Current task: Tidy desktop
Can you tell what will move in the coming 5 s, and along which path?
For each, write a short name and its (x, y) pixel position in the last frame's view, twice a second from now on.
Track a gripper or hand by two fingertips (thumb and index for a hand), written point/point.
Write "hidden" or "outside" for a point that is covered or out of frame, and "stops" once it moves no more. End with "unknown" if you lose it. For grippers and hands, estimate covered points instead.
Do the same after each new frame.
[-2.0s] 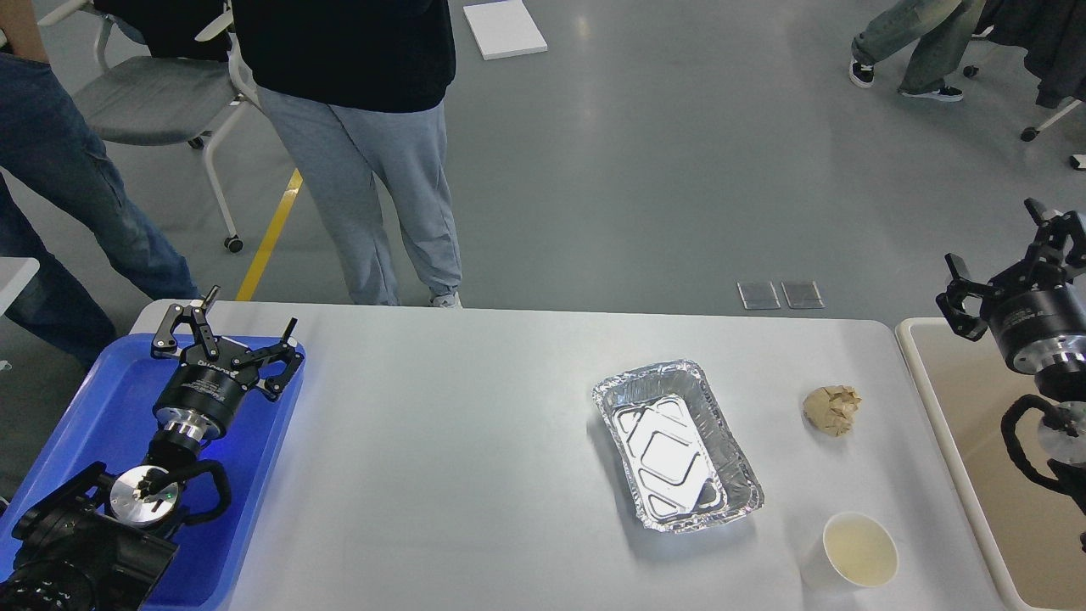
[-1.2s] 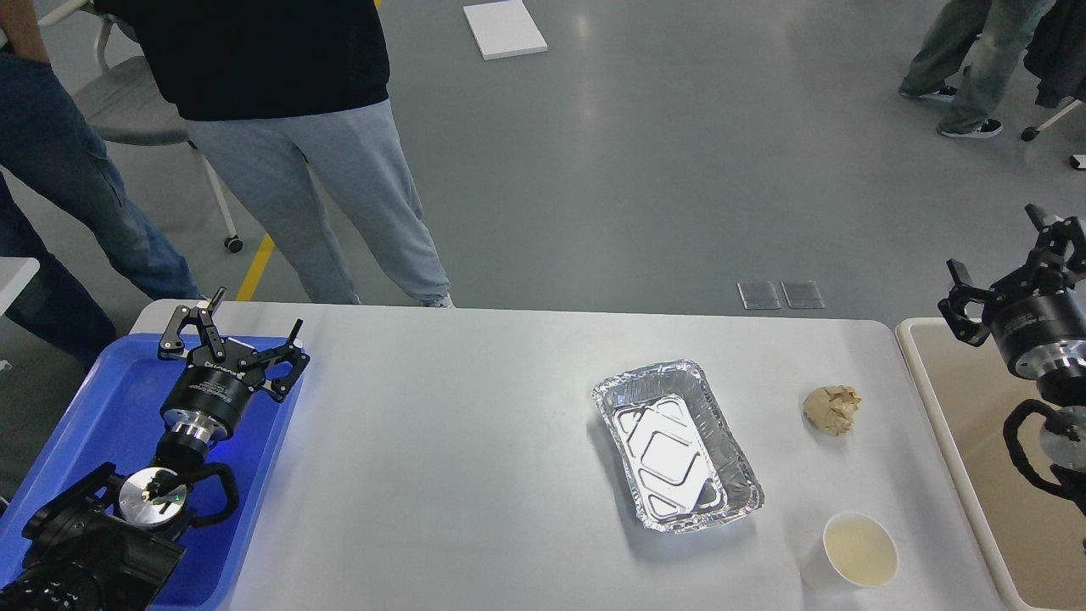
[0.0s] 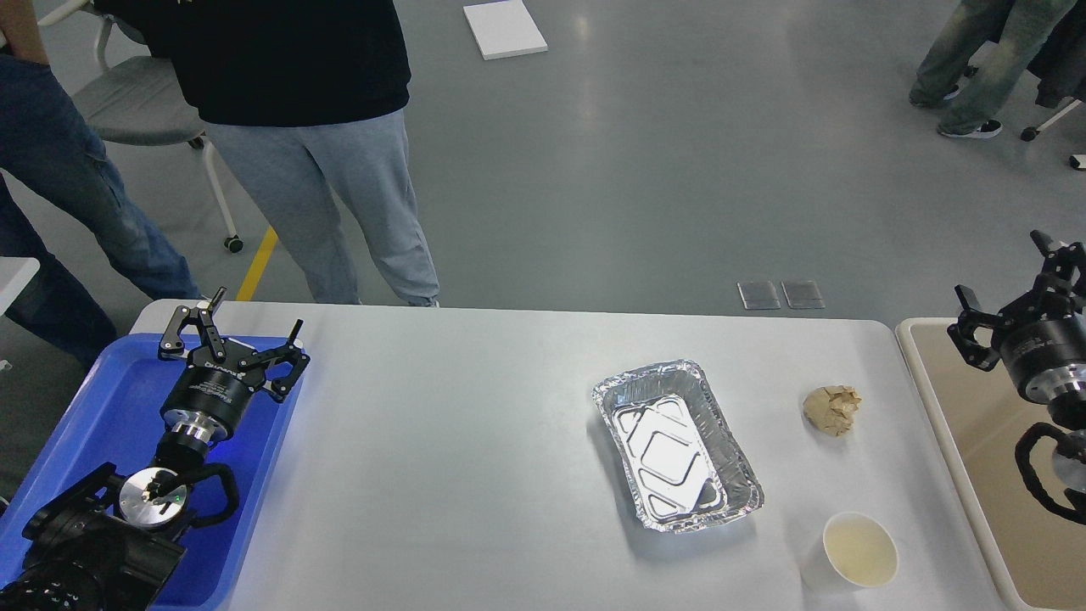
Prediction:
right gripper: (959, 287)/(1035, 233) outside outside outside outside outside outside outside (877, 295)/(882, 289) (894, 248)/(899, 239) (963, 213)/(967, 205)

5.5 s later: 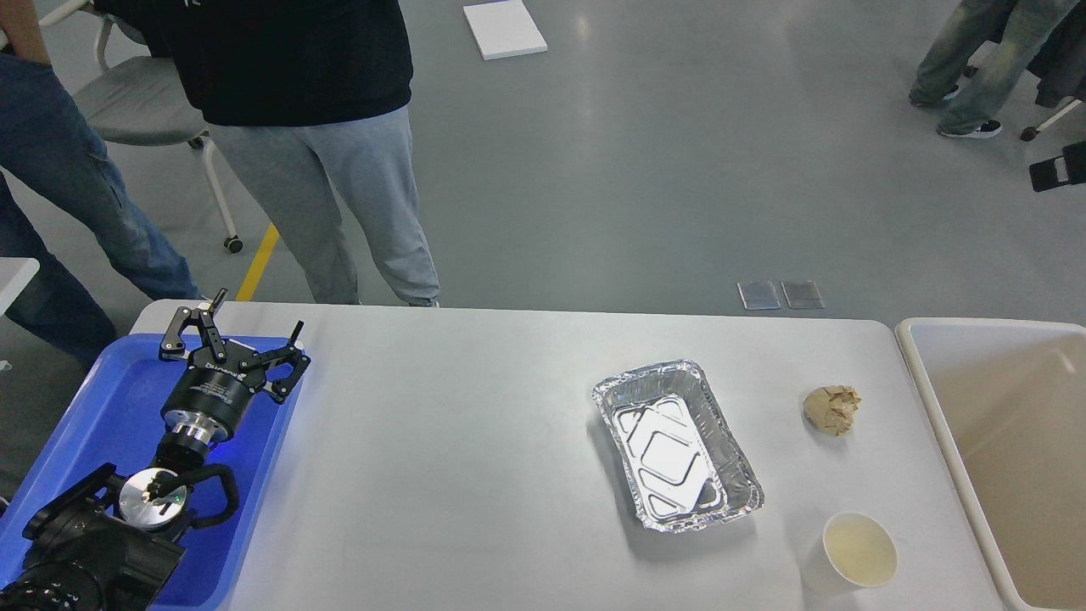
brown paper bag: hidden hidden hidden hidden (1052, 70) (1001, 47) (971, 20) (851, 57) (807, 94) (781, 107) (783, 134)
right gripper: (1032, 180)/(1035, 171) (1002, 192)/(1005, 183) (989, 205)/(994, 196) (976, 270)/(981, 262) (1000, 306)/(1004, 299) (1003, 308)/(1007, 300) (1016, 372)/(1020, 364) (983, 465)/(991, 455) (950, 493)/(960, 485) (940, 503)/(950, 493) (901, 520)/(915, 511)
hand on the left: outside outside outside outside outside (1023, 20)/(1005, 29) (926, 18)/(914, 30) (804, 65)/(799, 82) (757, 106)/(753, 123) (744, 108)/(737, 123) (767, 95)/(753, 107)
hand on the right: outside outside outside outside (1054, 112)/(1013, 124) (1032, 42)/(990, 66) (987, 18)/(951, 39) (877, 57)/(844, 77) (828, 102)/(799, 122) (806, 104)/(787, 122) (800, 111)/(795, 128)

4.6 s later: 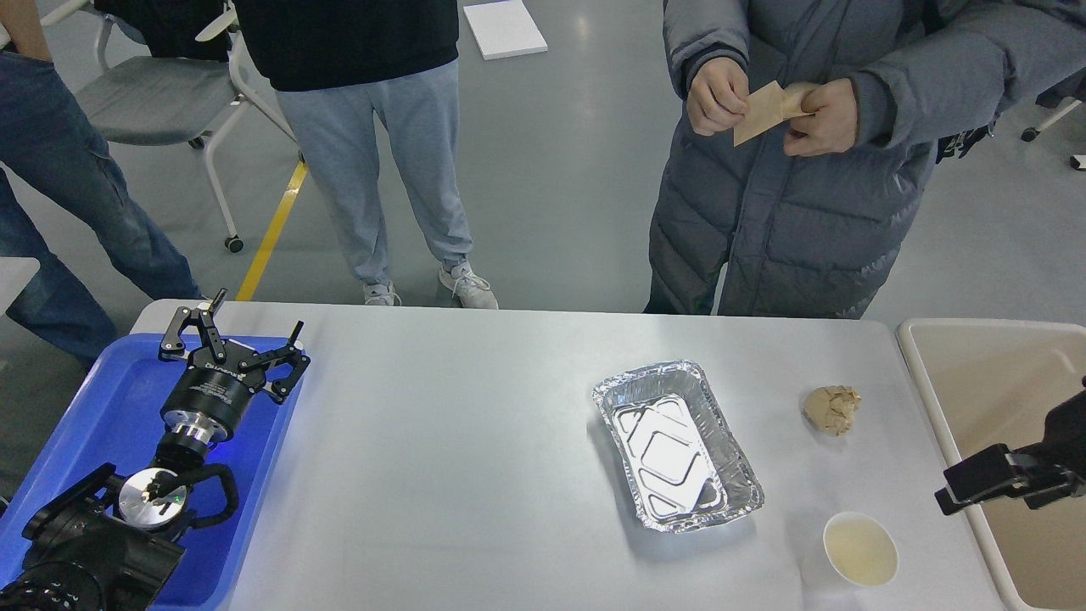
white paper cup: (852, 553) (852, 553) (852, 553) (852, 553) (852, 554) (867, 557) (891, 510) (918, 413) (933, 272) (965, 185) (1050, 173)
brown paper bag: (777, 109) (784, 139) (795, 144) (788, 120) (792, 109) (781, 116) (787, 126) (776, 136) (783, 113) (794, 89) (799, 70)
right gripper: (938, 504)/(949, 494) (893, 523)/(908, 514) (856, 539)/(873, 532) (847, 546)/(864, 540) (856, 555)/(871, 550) (879, 559)/(892, 556) (903, 514)/(918, 510) (928, 417)/(945, 412) (946, 277)/(971, 270) (981, 192)/(1007, 183) (1078, 178)/(1084, 173)
hand on the left: (743, 107)/(735, 122) (772, 93)/(756, 104) (793, 68)/(761, 90) (773, 69)/(745, 78) (774, 43)/(752, 55) (778, 62)/(759, 76) (791, 80)/(772, 93) (787, 93)/(767, 103) (773, 69)/(760, 85) (770, 50)/(762, 67) (762, 39)/(761, 55)
hand on the right: (803, 104)/(786, 120) (799, 112)/(796, 129) (799, 113)/(805, 135) (830, 96)/(800, 153) (823, 107)/(778, 167) (820, 113)/(768, 176) (804, 148)/(777, 198) (804, 154)/(802, 167) (823, 117)/(799, 154) (844, 81)/(804, 104) (863, 68)/(818, 101)

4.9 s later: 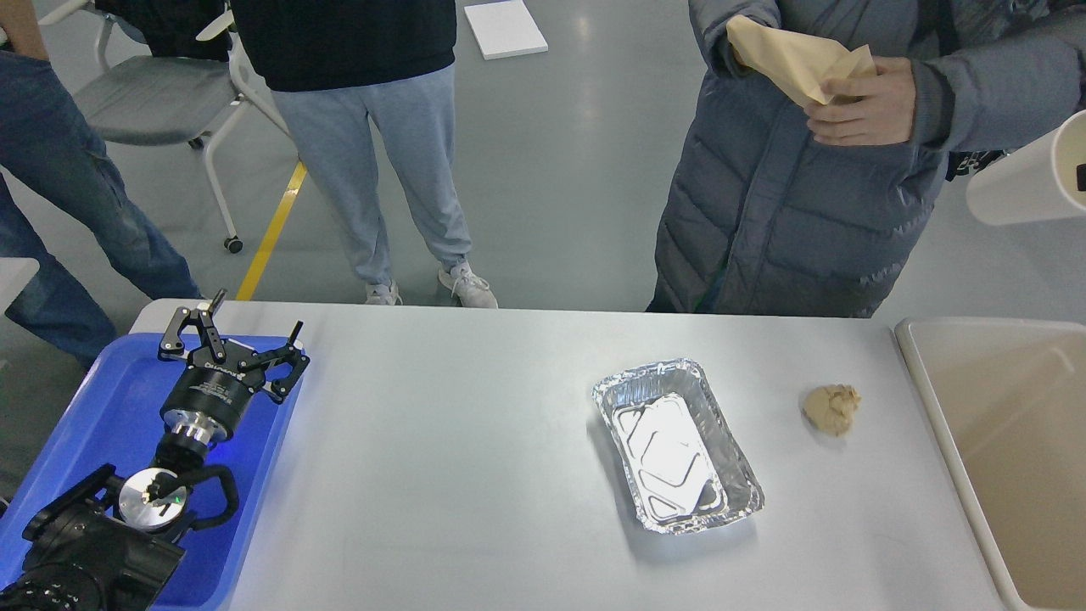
white paper cup: (1050, 173) hidden hidden hidden hidden (1061, 451) hidden hidden hidden hidden hidden
brown paper bag: (801, 63) (791, 95) (802, 118) (818, 135) (805, 136) (793, 137) (799, 124) (799, 124) (794, 137) (785, 139) (799, 127)
right gripper: (1078, 178)/(1084, 173) outside outside outside outside (1067, 440)/(1074, 433) (1060, 419)/(1068, 411) (1064, 397)/(1071, 389) outside outside (1011, 105)/(1076, 115)
hand on the left: (764, 34)/(762, 49) (757, 56)/(757, 76) (768, 59)/(760, 81) (816, 60)/(785, 83) (802, 76)/(770, 103) (788, 91)/(756, 122) (789, 87)/(750, 162) (789, 96)/(763, 177) (770, 106)/(744, 169) (743, 109)/(723, 162) (792, 107)/(753, 148)
hand on the right: (867, 59)/(825, 87) (850, 101)/(793, 155) (845, 119)/(785, 158) (846, 155)/(806, 191) (840, 149)/(802, 188) (834, 143)/(798, 185) (840, 132)/(795, 169) (841, 115)/(801, 159) (842, 120)/(820, 161) (840, 112)/(831, 151) (801, 102)/(779, 159)

